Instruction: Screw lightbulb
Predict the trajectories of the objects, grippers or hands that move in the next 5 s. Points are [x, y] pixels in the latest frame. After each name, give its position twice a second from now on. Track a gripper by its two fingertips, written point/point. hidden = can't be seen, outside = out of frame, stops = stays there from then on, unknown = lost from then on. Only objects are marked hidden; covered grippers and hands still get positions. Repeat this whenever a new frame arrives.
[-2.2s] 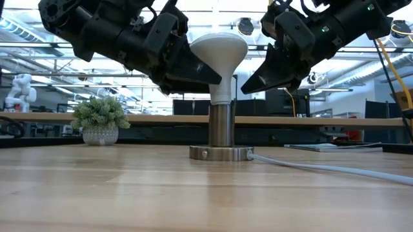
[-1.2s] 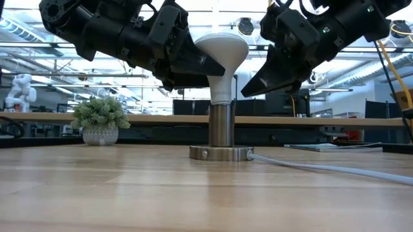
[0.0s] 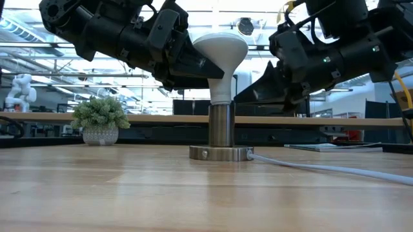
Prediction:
white lightbulb: [220, 68] [220, 68] [227, 77] [244, 103] [258, 127] [266, 133] [266, 133] [267, 134] [275, 133] [294, 131] [292, 133]
robot's left gripper: [218, 85]/[223, 75] [218, 85]/[223, 75] [218, 85]/[223, 75] [218, 85]/[223, 75] [218, 88]/[224, 79] [212, 100]/[219, 95] [210, 102]/[218, 97] [209, 103]/[218, 98] [205, 111]/[213, 108] stops
robot's right gripper: [235, 101]/[235, 101] [237, 106]/[237, 106] [235, 92]/[235, 92] [241, 129]/[241, 129] [263, 103]/[263, 103] [289, 94]/[289, 94] [266, 105]/[266, 105] [251, 110]/[256, 110] [257, 135]/[262, 133] [278, 115]/[281, 117] [276, 100]/[278, 102]

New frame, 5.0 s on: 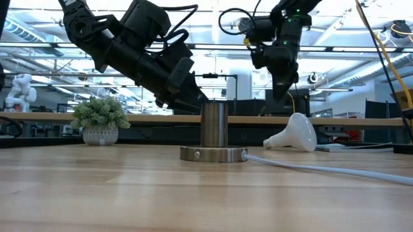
white lightbulb: [292, 133] [282, 132] [270, 132] [257, 132] [236, 133] [227, 133] [228, 133] [231, 123] [254, 91] [266, 40] [233, 38]
robot's left gripper: [204, 111]/[213, 108] [205, 112]/[213, 108] [203, 117]/[210, 113] [199, 122]/[206, 119] [199, 122]/[205, 119] [198, 123]/[205, 120] [198, 123]/[205, 120] [198, 123]/[205, 120] [199, 110]/[205, 104] [194, 83]/[195, 70] [194, 80]/[196, 68]
robot's right gripper: [276, 100]/[278, 102] [302, 124]/[303, 122] [306, 121]/[308, 124] [275, 114]/[272, 115] [243, 139]/[243, 139] [238, 142]/[239, 141] [232, 139]/[233, 138] [221, 150]/[223, 149] [255, 106]/[256, 108] [260, 47]/[259, 57] [212, 51]/[214, 60]

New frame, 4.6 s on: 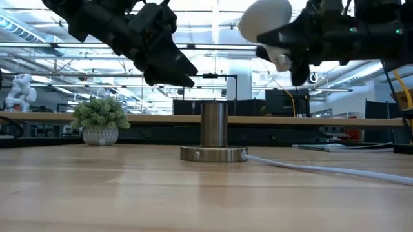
white lightbulb: [268, 31] [224, 40] [212, 49] [212, 58] [212, 67] [215, 65] [216, 63] [217, 64] [197, 74] [143, 98] [91, 117]
robot's left gripper: [194, 84]/[196, 72] [194, 79]/[195, 68] [197, 69]/[198, 59] [194, 76]/[195, 67] [192, 79]/[192, 71] [193, 73]/[194, 63] [194, 72]/[194, 62] [190, 85]/[190, 76] [161, 72]/[158, 58] [160, 73]/[159, 64] [157, 79]/[155, 70]
robot's right gripper: [256, 41]/[254, 51] [211, 53]/[213, 62] [198, 66]/[199, 73] [197, 75]/[200, 84] [201, 88]/[203, 94] [205, 94]/[205, 96] [205, 93]/[206, 97] [205, 93]/[206, 98] [208, 99]/[209, 104] [209, 101]/[210, 106] [214, 68]/[215, 75]

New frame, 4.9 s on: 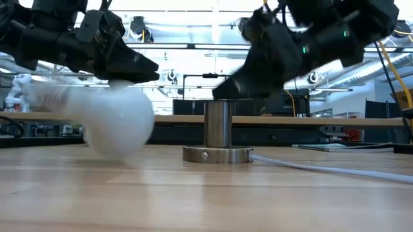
white lightbulb: [100, 117] [53, 116] [13, 115] [1, 116] hidden [6, 129] [101, 129] [144, 129] stops
robot's left gripper: [159, 77]/[158, 68] [149, 74]/[144, 61] [143, 66]/[140, 45] [101, 15]/outside outside outside [52, 105]/[54, 104] [108, 92]/[113, 89] [162, 85]/[178, 60] [178, 87]/[198, 64] [182, 92]/[211, 64]
robot's right gripper: [213, 90]/[214, 94] [244, 58]/[244, 67] [316, 88]/[315, 94] [346, 75]/[341, 84] [366, 131]/[354, 135] [365, 156]/[351, 155] [335, 147]/[326, 144] stops

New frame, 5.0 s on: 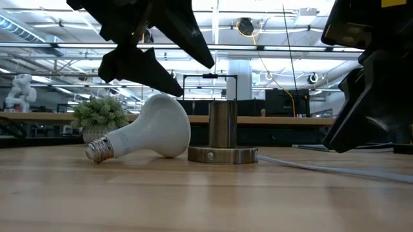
white lightbulb: [143, 128] [143, 128] [143, 128] [143, 128] [147, 129] [161, 130] [174, 130] [172, 128] [184, 101] [203, 64] [221, 29]
robot's left gripper: [182, 92]/[211, 64] [181, 95]/[214, 64] [183, 99]/[217, 66] [124, 117]/[152, 96] [143, 116]/[172, 100] [141, 138]/[170, 132] [150, 139]/[182, 133] [156, 146]/[176, 145] [172, 104]/[182, 105] [207, 64]/[218, 60] [220, 50]/[229, 39]
robot's right gripper: [335, 147]/[328, 145] [336, 147]/[329, 145] [336, 146]/[328, 145] [337, 152]/[329, 149] [337, 154]/[329, 151] [337, 154]/[329, 150] [337, 154]/[329, 150] [337, 155]/[329, 151] [330, 152]/[323, 146] [323, 141]/[322, 134] [328, 78]/[328, 81]

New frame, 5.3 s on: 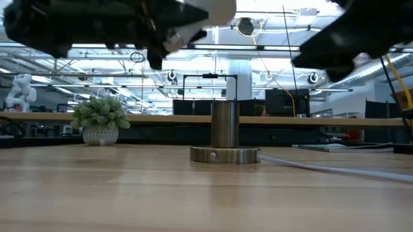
white lightbulb: [202, 18] [222, 17] [225, 27] [227, 37] [227, 47] [222, 60] [219, 65] [218, 66] [221, 66] [225, 66] [229, 65]
brushed metal lamp base: [225, 135] [225, 135] [225, 135] [225, 135] [222, 135] [216, 135] [213, 135] [214, 135] [217, 135] [221, 135] [225, 135]
robot's left gripper: [207, 31]/[208, 16] [230, 24]/[230, 6] [229, 44]/[232, 31] [236, 60]/[239, 47] [238, 76]/[242, 65] [231, 89]/[234, 84] [227, 95]/[231, 91] [226, 94]/[232, 88] [227, 93]/[233, 86] [227, 95]/[235, 86] [230, 88]/[236, 81]
robot's right gripper: [297, 53]/[291, 63] [276, 40]/[270, 54] [248, 37]/[247, 46] [247, 36]/[246, 45] [254, 35]/[250, 46] [255, 41]/[251, 53] [250, 46]/[247, 57] [244, 51]/[242, 60] [243, 56]/[242, 64] [249, 64]/[248, 71] [250, 64]/[248, 69]

